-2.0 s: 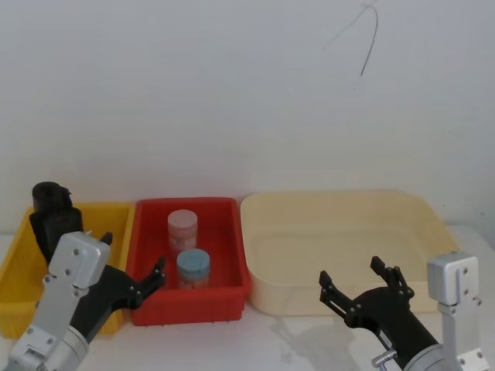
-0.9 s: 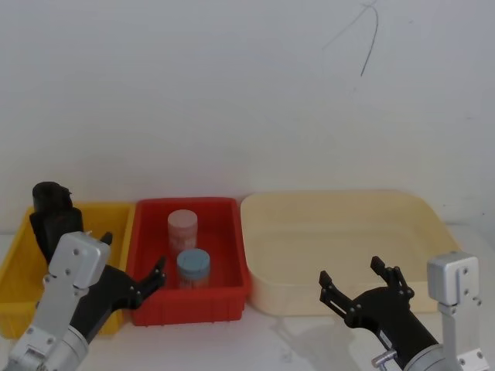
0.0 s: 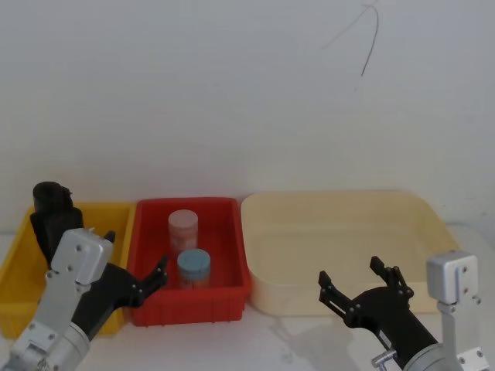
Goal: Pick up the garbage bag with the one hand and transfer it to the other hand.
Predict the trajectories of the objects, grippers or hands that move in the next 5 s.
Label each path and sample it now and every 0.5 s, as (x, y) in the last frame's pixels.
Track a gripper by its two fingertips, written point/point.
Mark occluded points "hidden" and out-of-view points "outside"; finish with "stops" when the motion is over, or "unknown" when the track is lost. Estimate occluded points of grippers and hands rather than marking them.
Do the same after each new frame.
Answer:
black garbage bag roll: (67, 254) hidden hidden (67, 254) (67, 254) (67, 254) (68, 253) (71, 251) (75, 249) stops
robot's left gripper: (122, 232)/(172, 258) (112, 208)/(165, 234) (45, 214)/(105, 238) outside/(52, 246) outside/(40, 240) (19, 218)/(67, 232) (51, 218)/(94, 232) (79, 218)/(118, 233) (86, 218)/(124, 234) stops
robot's right gripper: (326, 270)/(376, 256) (308, 251)/(358, 234) (254, 247)/(306, 226) (201, 253)/(254, 230) (164, 256)/(217, 229) (157, 253)/(208, 226) (155, 250)/(206, 223) (153, 247)/(203, 220) (148, 251)/(197, 224) (148, 252)/(194, 225) (162, 244)/(206, 218)

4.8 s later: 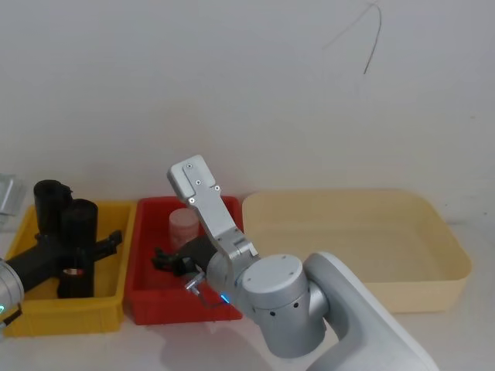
black garbage bag roll: (77, 249) (77, 249) (77, 249) (77, 249) (77, 249) (81, 249) (87, 250) (87, 250) (87, 250) (92, 213) (98, 168)
small jar with blue lid: (193, 271) (193, 271) (193, 271) (193, 271) (191, 271) (190, 271) (190, 271) (190, 271) (190, 271) (205, 236) (224, 192)
robot's left gripper: (89, 218)/(126, 234) (89, 218)/(127, 234) (89, 217)/(126, 233) (89, 217)/(126, 233) (89, 217)/(126, 233) (92, 218)/(124, 232) (98, 221)/(118, 229) (99, 222)/(116, 229) (99, 222)/(116, 229) (100, 200)/(117, 208) (113, 133)/(130, 144)
robot's right gripper: (156, 246)/(201, 220) (170, 249)/(213, 223) (173, 266)/(216, 243) (168, 271)/(212, 250) (172, 268)/(202, 254) (172, 268)/(201, 255) (172, 267)/(201, 255) (172, 268)/(201, 255) (172, 268)/(201, 255) (173, 245)/(203, 233) (206, 177)/(238, 169)

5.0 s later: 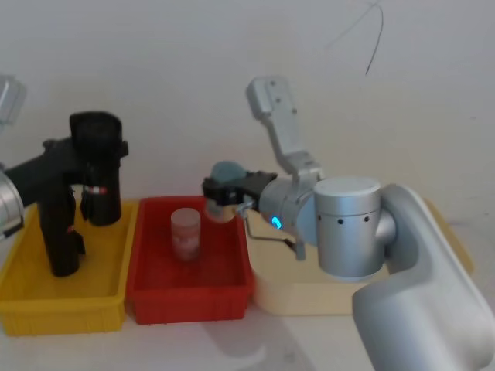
black garbage bag roll: (98, 168) (127, 151) (155, 135) (175, 125) stops
small jar with blue lid: (224, 192) (274, 198) (323, 205) (352, 216) (347, 236) (346, 243) (346, 243) (346, 243) hidden hidden (346, 243)
robot's left gripper: (113, 133)/(130, 144) (147, 101)/(161, 112) (182, 95)/(193, 106) (193, 94)/(203, 105) (196, 94)/(206, 106) stops
robot's right gripper: (206, 177)/(238, 169) (260, 154)/(292, 147) (321, 177)/(352, 172) (335, 200)/(366, 196) (323, 208)/(367, 202) (317, 210)/(363, 203) (299, 203)/(344, 195) (267, 196)/(312, 184) (244, 192)/(289, 178) (220, 178)/(268, 167) (195, 167)/(244, 158)

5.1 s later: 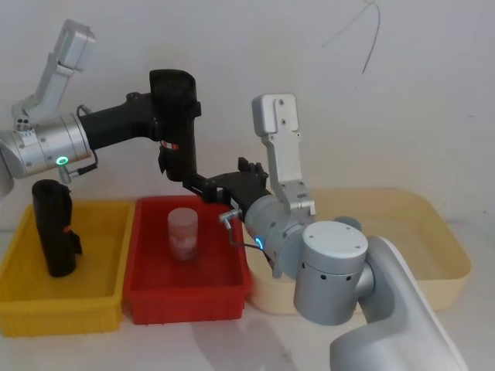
black garbage bag roll: (176, 125) (176, 125) (176, 125) (176, 125) (176, 125) (178, 125) (178, 125) (178, 125) (178, 125) (184, 124) (220, 112)
robot's left gripper: (197, 94)/(207, 106) (197, 94)/(207, 106) (197, 94)/(207, 106) (197, 94)/(207, 106) (197, 94)/(207, 106) (197, 94)/(207, 106) (197, 94)/(207, 106) (197, 94)/(207, 106) (197, 94)/(208, 106) (192, 88)/(213, 112) (190, 87)/(214, 114)
robot's right gripper: (190, 164)/(240, 156) (167, 155)/(218, 146) (162, 149)/(213, 141) (159, 148)/(209, 139) (152, 146)/(202, 138) (150, 146)/(200, 139) (157, 144)/(189, 140) (158, 144)/(187, 140) (158, 144)/(186, 141) (161, 144)/(189, 140) (198, 128)/(226, 126)

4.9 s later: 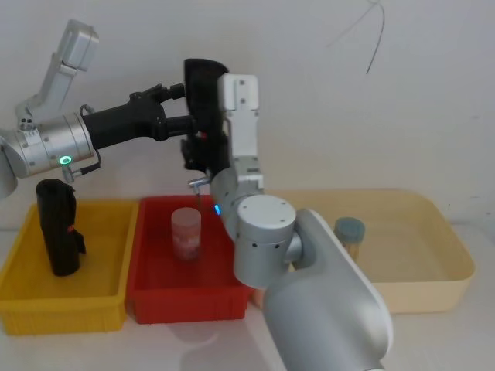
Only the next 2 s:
black garbage bag roll: (207, 114) (272, 104) (302, 123) (310, 153) (309, 245)
robot's right gripper: (189, 130)/(217, 128) (251, 117)/(278, 117) (287, 137)/(314, 134) (298, 161)/(323, 156) (293, 171)/(336, 162)

